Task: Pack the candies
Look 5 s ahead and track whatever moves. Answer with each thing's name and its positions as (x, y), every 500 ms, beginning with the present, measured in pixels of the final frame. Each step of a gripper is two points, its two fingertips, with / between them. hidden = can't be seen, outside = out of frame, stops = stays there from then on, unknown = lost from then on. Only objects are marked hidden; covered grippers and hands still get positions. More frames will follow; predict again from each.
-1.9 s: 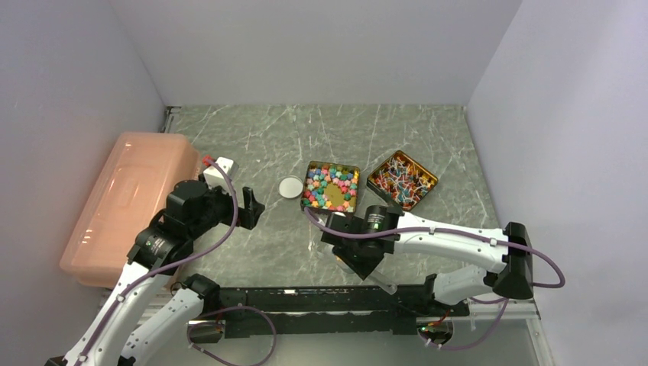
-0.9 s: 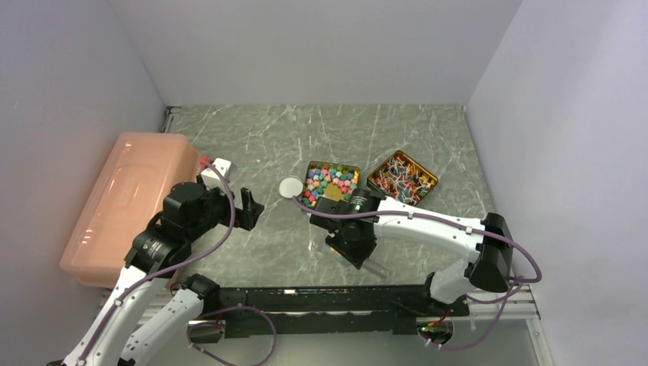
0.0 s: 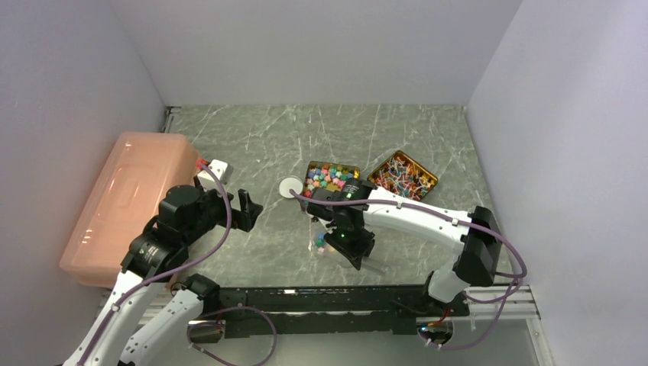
clear plastic scoop: (353, 254) (356, 253) (354, 232) (351, 210) (346, 199) (342, 195) (340, 194) (336, 190) (334, 188) (331, 185) (329, 185)
robot's right gripper: (359, 267)/(364, 261) (359, 262)/(364, 256) (359, 233)/(365, 228) (351, 216)/(357, 212) (348, 206)/(354, 202) (346, 203)/(352, 199) (342, 202)/(348, 198) (337, 198)/(343, 194) (338, 198)/(344, 194) (330, 188)/(335, 184) (328, 190)/(333, 186)

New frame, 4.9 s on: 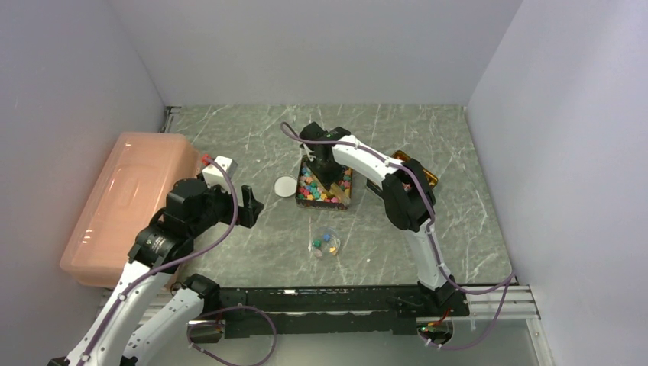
clear plastic scoop: (329, 185) (328, 184) (328, 184) (338, 196) (351, 225) (366, 257) (362, 262) (359, 263) (356, 259) (357, 255) (360, 252)
robot's right gripper: (328, 190)/(333, 186) (326, 189)/(331, 185) (327, 188)/(332, 184) (335, 201)/(340, 196) (348, 232)/(354, 226) (364, 261)/(370, 255) (366, 274)/(371, 268) (361, 273)/(366, 266) (357, 270)/(363, 264) stops

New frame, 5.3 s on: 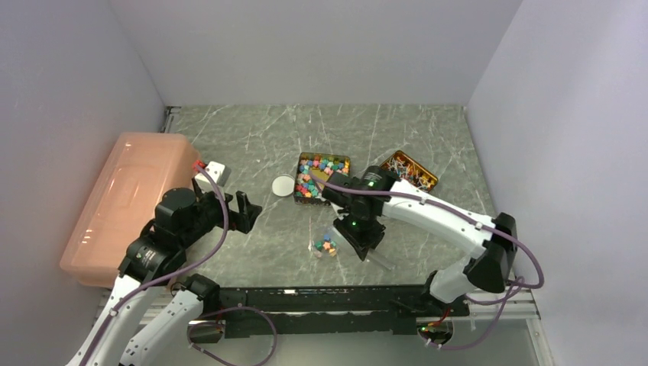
clear plastic scoop: (362, 251) (380, 223) (396, 198) (400, 198) (404, 197) (406, 197) (408, 197) (409, 197) (414, 193) (419, 188) (422, 190)
robot's left gripper: (233, 196)/(261, 207) (233, 196)/(261, 206) (234, 196)/(262, 207) (237, 198)/(264, 209) (238, 198)/(266, 210) (239, 198)/(266, 210) (239, 198)/(266, 209) (240, 198)/(267, 209) (263, 196)/(289, 207) (314, 176)/(339, 187) (350, 161)/(373, 171)
robot's right gripper: (364, 258)/(370, 252) (384, 233)/(392, 229) (398, 217)/(406, 216) (401, 214)/(408, 213) (401, 208)/(409, 207) (403, 207)/(411, 207) (407, 203)/(414, 203) (406, 201)/(413, 201) (413, 193)/(421, 195) (414, 190)/(421, 191) (414, 196)/(420, 198)

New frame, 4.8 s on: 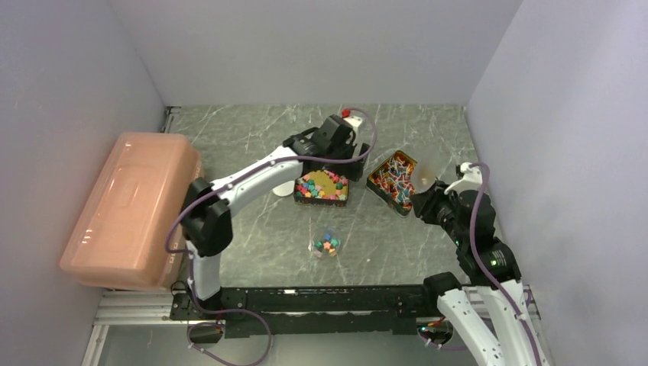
tin of colorful star candies: (323, 179) (323, 179) (323, 179) (323, 179) (323, 179) (323, 179) (321, 179) (310, 180) (300, 180) (293, 179) (289, 178)
tin of lollipops: (402, 182) (402, 182) (402, 182) (402, 182) (402, 182) (395, 182) (383, 185) (367, 190) (353, 194) (349, 194) (346, 194)
round white lid: (283, 186) (283, 186) hidden hidden hidden hidden hidden hidden (261, 179) hidden hidden
clear plastic scoop: (421, 189) (424, 192) (422, 194) (420, 194) (420, 194) (420, 194) (418, 195) (411, 199) (402, 203) (378, 205) (355, 210)
robot's left gripper: (337, 165)/(361, 176) (360, 163)/(380, 171) (367, 173)/(379, 177) (370, 173)/(377, 175) (370, 174)/(376, 176) (370, 176)/(371, 177) (355, 184)/(356, 184) (337, 195)/(338, 195) (318, 201)/(319, 201) (302, 203)/(320, 206) (296, 191)/(317, 194)
robot's right gripper: (413, 195)/(420, 197) (415, 200)/(421, 201) (412, 205)/(418, 205) (410, 206)/(417, 207) (409, 206)/(416, 207) (409, 207)/(415, 207) (409, 207)/(415, 207) (405, 206)/(412, 207) (393, 208)/(400, 208) (379, 211)/(386, 210) (363, 229)/(369, 225)

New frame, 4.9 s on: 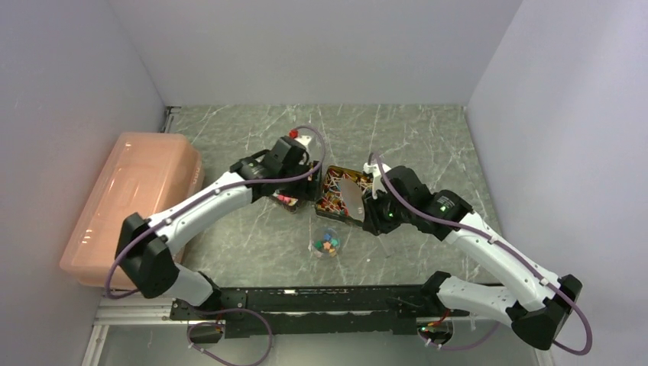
clear plastic scoop: (358, 207) (336, 219) (304, 219) (297, 222) (292, 224) (294, 224) (298, 223) (300, 222) (312, 221) (348, 198) (363, 201)
robot's left gripper: (299, 192)/(320, 196) (280, 198)/(297, 200) (279, 224)/(289, 225) (277, 223)/(283, 222) (279, 224)/(279, 224) (281, 224)/(281, 224) (281, 222)/(281, 222) (280, 222)/(281, 222) (274, 210)/(281, 210) (253, 206)/(268, 207) (257, 211)/(273, 217)
robot's right gripper: (365, 226)/(371, 223) (349, 239)/(353, 232) (322, 234)/(325, 226) (318, 236)/(321, 228) (315, 238)/(317, 230) (317, 241)/(320, 229) (323, 242)/(326, 229) (322, 239)/(325, 230) (333, 243)/(336, 234) (364, 212)/(370, 207) (372, 210)/(379, 207)

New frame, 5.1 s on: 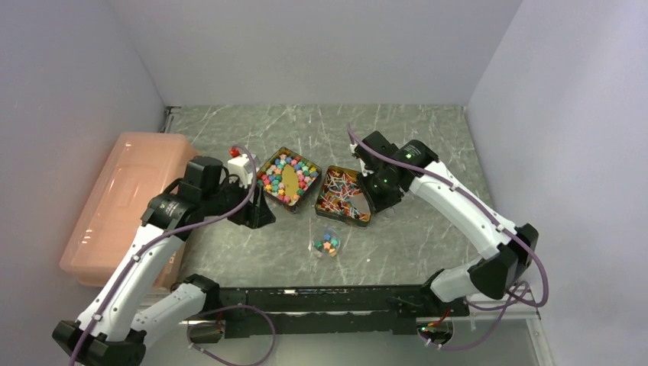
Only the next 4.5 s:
clear plastic scoop: (366, 201) (366, 202) (360, 200) (355, 197) (349, 194) (346, 191) (348, 191) (347, 192) (345, 204) (344, 231)
robot's right gripper: (374, 213)/(381, 210) (374, 213)/(381, 210) (367, 209)/(374, 206) (360, 204)/(367, 201) (356, 207)/(362, 204) (353, 202)/(359, 199) (354, 203)/(360, 200) (358, 203)/(364, 200) (356, 220)/(362, 216) (357, 249)/(364, 244)

